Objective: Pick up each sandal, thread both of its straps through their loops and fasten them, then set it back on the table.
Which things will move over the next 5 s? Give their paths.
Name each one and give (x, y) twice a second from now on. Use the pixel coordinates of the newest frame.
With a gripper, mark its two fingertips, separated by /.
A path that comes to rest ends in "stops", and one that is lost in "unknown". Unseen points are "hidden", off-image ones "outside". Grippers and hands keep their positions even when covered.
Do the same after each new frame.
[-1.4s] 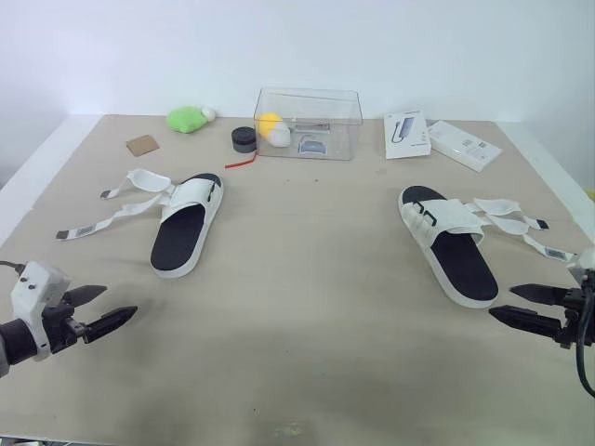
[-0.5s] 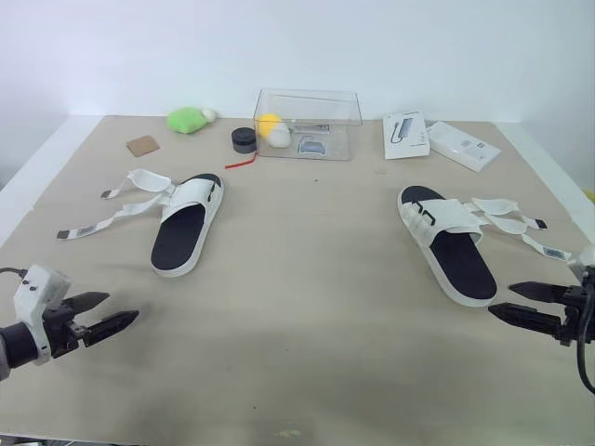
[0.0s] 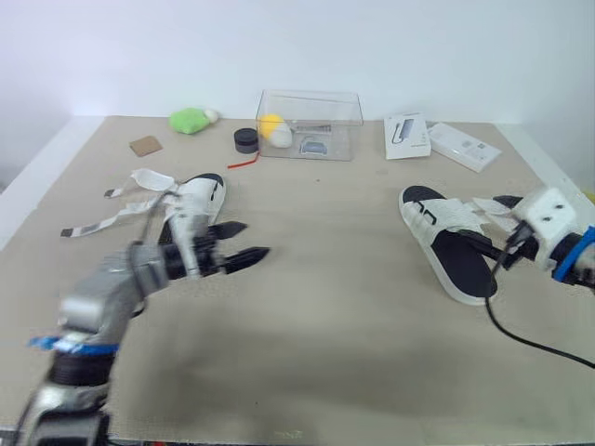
white and black strapped sandal: (448, 242) (442, 239) (436, 236) (398, 253) (364, 276) (357, 287) (354, 287) (344, 286) stops
left gripper: (248, 226)/(271, 249) (275, 221)/(298, 245) (301, 216)/(326, 241) (284, 214)/(306, 239) (259, 220)/(280, 246) (258, 225)/(278, 251) (270, 236)/(285, 257) (307, 276)/(303, 281) (309, 283)/(305, 289) (305, 282)/(302, 288) (304, 282)/(301, 288)
right gripper: (492, 198)/(454, 233) (467, 202)/(444, 228) (441, 206)/(434, 223) (389, 230)/(393, 241) (348, 261)/(357, 267) (345, 270)/(355, 277) (379, 222)/(380, 248) (423, 163)/(397, 193) (362, 193)/(371, 221) (350, 192)/(357, 223) (342, 206)/(346, 212)

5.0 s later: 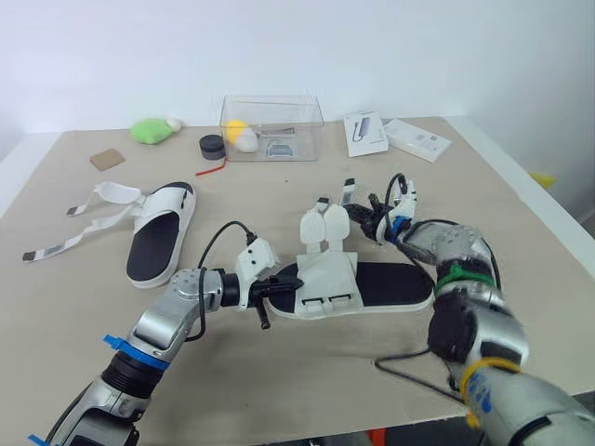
white and black strapped sandal: (348, 285) (349, 286) (351, 287) (353, 288) (356, 289) (359, 290) stops
right gripper: (342, 206)/(346, 212) (334, 243)/(338, 251) (325, 279)/(330, 290) (320, 305)/(322, 322) (319, 316)/(315, 341) (319, 327)/(307, 361) (316, 337)/(311, 349) (335, 286)/(330, 283) (347, 277)/(342, 272) (350, 280)/(346, 276) (352, 281)/(348, 278)

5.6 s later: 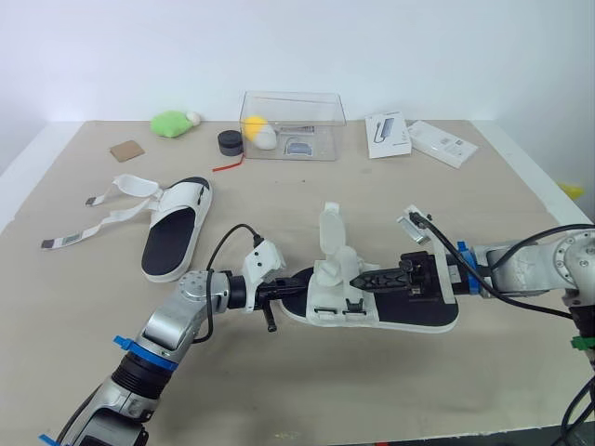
right gripper: (353, 285)/(350, 282) (352, 285)/(348, 282) (350, 285)/(346, 281) (350, 288)/(346, 285) (357, 298)/(354, 297) (361, 300)/(359, 301) (362, 307)/(358, 312) (359, 321)/(348, 336) (350, 319)/(344, 324) (349, 321)/(346, 322) (363, 380)/(360, 384)

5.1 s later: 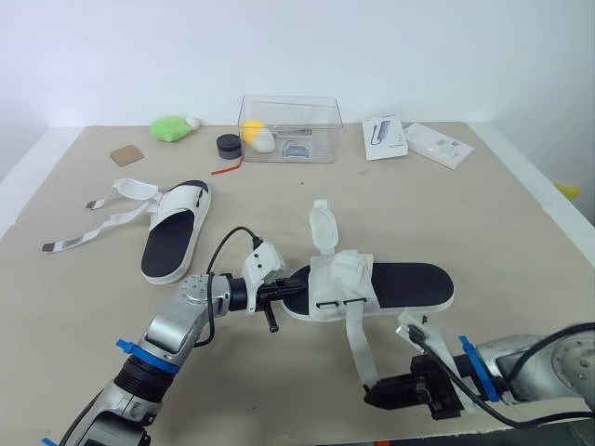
right gripper: (366, 395)/(363, 400) (374, 400)/(371, 405) (390, 318)/(399, 377) (379, 379)/(359, 352) (359, 372)/(354, 369) (352, 322)/(351, 322) (346, 273)/(347, 276) (340, 233)/(344, 239) stops

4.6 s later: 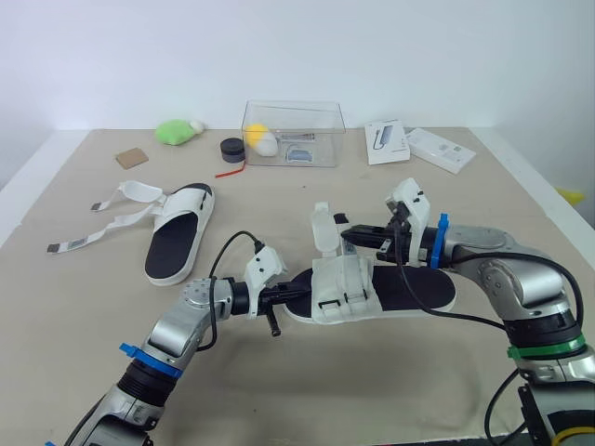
right gripper: (340, 233)/(344, 239) (343, 236)/(347, 241) (366, 223)/(343, 243) (339, 196)/(345, 212) (312, 193)/(329, 213) (306, 185)/(325, 208) (310, 193)/(319, 203) (308, 229)/(315, 235) (306, 269)/(311, 278) (318, 274)/(332, 295) (348, 287)/(362, 339)

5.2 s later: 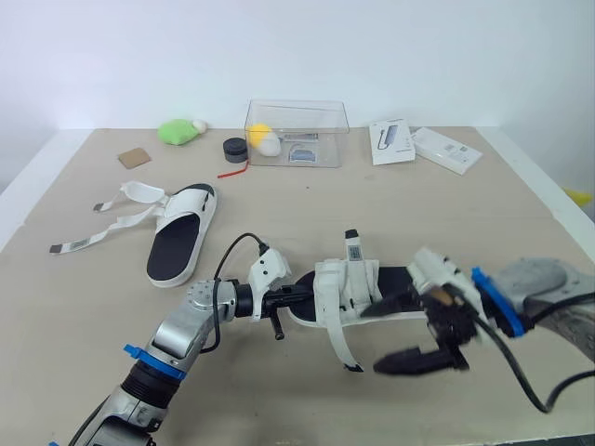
white and black strapped sandal: (370, 293) (372, 294) (373, 294) (376, 296) stops
right gripper: (360, 314)/(374, 368) (350, 340)/(350, 384) (339, 340)/(337, 343) (329, 289)/(325, 288) (331, 292)/(327, 290) (333, 293)/(329, 292) (334, 294)/(331, 292) (335, 301)/(331, 301) (337, 318)/(336, 321) (327, 303)/(322, 304) (332, 294)/(327, 293)

